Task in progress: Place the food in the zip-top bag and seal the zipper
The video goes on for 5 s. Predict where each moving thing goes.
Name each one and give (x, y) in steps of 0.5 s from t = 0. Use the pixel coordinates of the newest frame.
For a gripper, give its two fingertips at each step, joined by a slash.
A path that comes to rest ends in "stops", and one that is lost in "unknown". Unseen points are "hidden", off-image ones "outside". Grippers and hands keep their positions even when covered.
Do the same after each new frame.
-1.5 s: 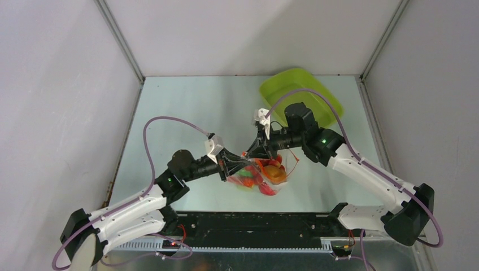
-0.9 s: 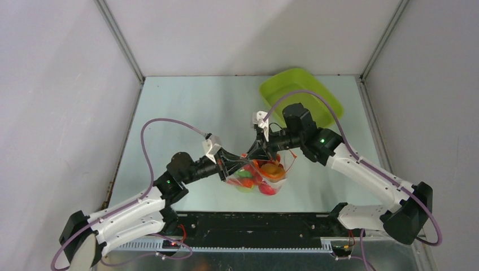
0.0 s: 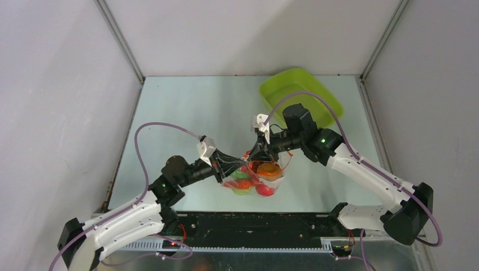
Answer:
left gripper: (245, 161)/(245, 163) (244, 162)/(244, 164) (242, 162)/(242, 165) (242, 162)/(242, 165) (240, 159)/(242, 166) (237, 157)/(240, 169) (237, 157)/(240, 166) (237, 159)/(237, 161) (234, 157)/(237, 164) (231, 152)/(242, 174) (235, 153)/(243, 173)

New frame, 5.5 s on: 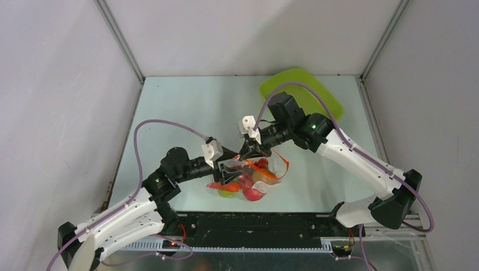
clear zip-top bag of food with orange zipper: (250, 177) (245, 178) (242, 179) (242, 180) (242, 180) (244, 178) (248, 174) (258, 166) (268, 158) stops
left gripper: (238, 154)/(243, 172) (240, 158)/(242, 165) (242, 161)/(242, 164) (242, 163)/(242, 166) (241, 165)/(241, 167) (239, 166)/(239, 168) (233, 163)/(233, 165) (229, 160)/(230, 162) (231, 153)/(237, 166) (239, 146)/(247, 168) (248, 151)/(249, 155)
right gripper: (238, 157)/(240, 159) (239, 156)/(241, 158) (240, 156)/(242, 158) (239, 157)/(242, 160) (245, 157)/(251, 164) (266, 137)/(263, 150) (276, 144)/(276, 151) (288, 146)/(290, 148) (296, 142)/(297, 144) stops

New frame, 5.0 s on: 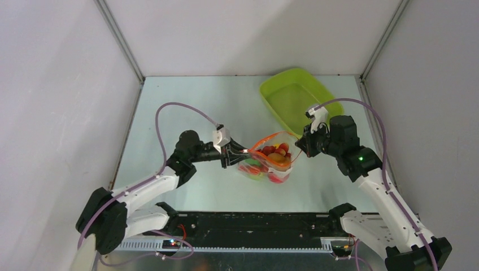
clear zip-top bag of food with orange zipper: (268, 158) (267, 159) (267, 160) (264, 165) (262, 167) stops
left gripper: (249, 150)/(249, 155) (247, 151)/(248, 154) (248, 153)/(248, 156) (247, 155)/(247, 158) (246, 157)/(246, 160) (244, 160)/(244, 162) stops
right gripper: (295, 142)/(296, 144) (299, 141)/(301, 144) (301, 134)/(294, 143) (262, 141)/(261, 156) (241, 151)/(245, 167) (239, 156)/(241, 164) (240, 156)/(242, 161) (242, 156)/(244, 159) (250, 155)/(251, 157) (259, 153)/(260, 155) (264, 152)/(266, 154)

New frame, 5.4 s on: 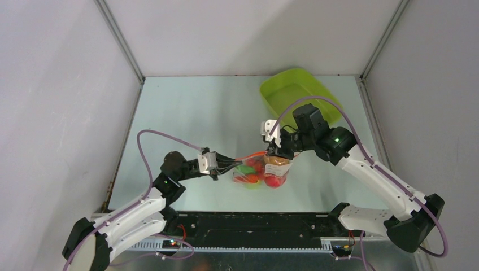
clear zip-top bag of food with orange zipper: (263, 169) (252, 178) (254, 177) (253, 181) (254, 178) (253, 173) stops
left gripper: (242, 161)/(242, 163) (240, 142)/(245, 171) (239, 149)/(247, 171) (242, 158)/(246, 167) (245, 162)/(246, 166) (245, 159)/(245, 161) (244, 159)/(244, 161) (244, 160)/(244, 162) stops
right gripper: (266, 151)/(268, 153) (254, 156)/(256, 159) (249, 161)/(251, 164) (249, 163)/(251, 165) (249, 163)/(251, 165) (254, 157)/(256, 159) (267, 152)/(270, 154) (272, 152)/(274, 154) (272, 154)/(274, 156) stops

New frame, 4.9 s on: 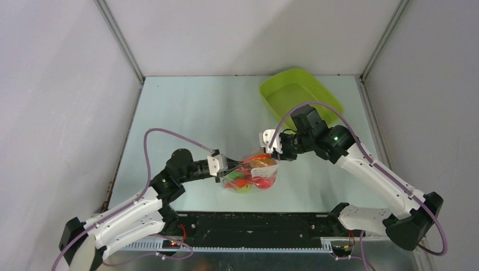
right gripper: (269, 153)/(270, 156) (269, 153)/(270, 156) (266, 153)/(268, 156) (266, 154)/(268, 156) (266, 155)/(268, 157) (267, 154)/(269, 157) (270, 150)/(273, 155) (274, 152)/(279, 162) (269, 155)/(273, 162) (267, 157)/(269, 161) (270, 156)/(271, 159)

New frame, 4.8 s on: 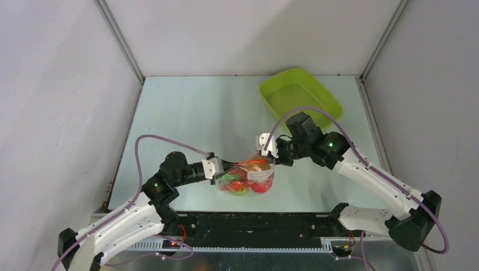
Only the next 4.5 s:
clear zip-top bag of food with orange zipper: (246, 175) (245, 173) (244, 171) (244, 173) (245, 174) (243, 175) (242, 175) (236, 169) (228, 160) (225, 156)
left gripper: (237, 163)/(237, 165) (232, 160)/(232, 162) (230, 159)/(230, 161) (232, 161)/(232, 164) (232, 157)/(235, 173) (225, 147)/(234, 173) (213, 151)/(226, 171) (210, 164)/(224, 173) (198, 144)/(211, 156) (192, 135)/(204, 148)
right gripper: (266, 158)/(267, 160) (277, 154)/(278, 156) (282, 149)/(286, 155) (280, 153)/(283, 158) (277, 157)/(278, 160) (268, 159)/(270, 161) (262, 160)/(264, 162) (255, 150)/(257, 153) (247, 132)/(249, 134) (244, 124)/(245, 126)

